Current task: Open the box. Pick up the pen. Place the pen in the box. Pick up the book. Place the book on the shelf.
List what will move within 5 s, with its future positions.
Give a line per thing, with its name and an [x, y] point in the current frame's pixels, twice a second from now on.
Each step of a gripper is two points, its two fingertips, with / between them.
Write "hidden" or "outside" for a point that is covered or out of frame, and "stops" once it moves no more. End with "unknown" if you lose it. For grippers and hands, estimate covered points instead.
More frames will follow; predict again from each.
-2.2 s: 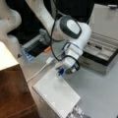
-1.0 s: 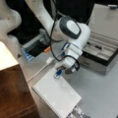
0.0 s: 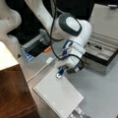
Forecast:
white spiral notebook: [59, 94] [61, 87] [63, 80] [62, 73] [59, 64] [53, 56] [47, 50] [40, 48] [28, 52] [14, 58] [2, 63]
gripper: [57, 77]/[57, 78] [59, 73]/[58, 73] [61, 65]/[60, 66] [63, 55]/[62, 56] [60, 48]/[59, 48] [56, 38]/[56, 39] [51, 31]/[50, 31] [45, 29]/[44, 29] [35, 33]/[35, 34] [21, 37]/[21, 37] [6, 44]/[7, 44]

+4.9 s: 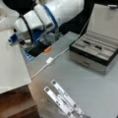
white spiral notebook: [3, 62] [1, 67] [0, 71] [0, 75] [0, 77] stops
gripper: [9, 43]/[9, 43] [2, 46]/[2, 46] [0, 50]/[1, 50] outside outside/[3, 54] [13, 43]/[17, 45] [22, 37]/[27, 39] [38, 33]/[44, 34] [49, 36]/[57, 34] [55, 41]/[66, 35] [58, 47]/[69, 38]

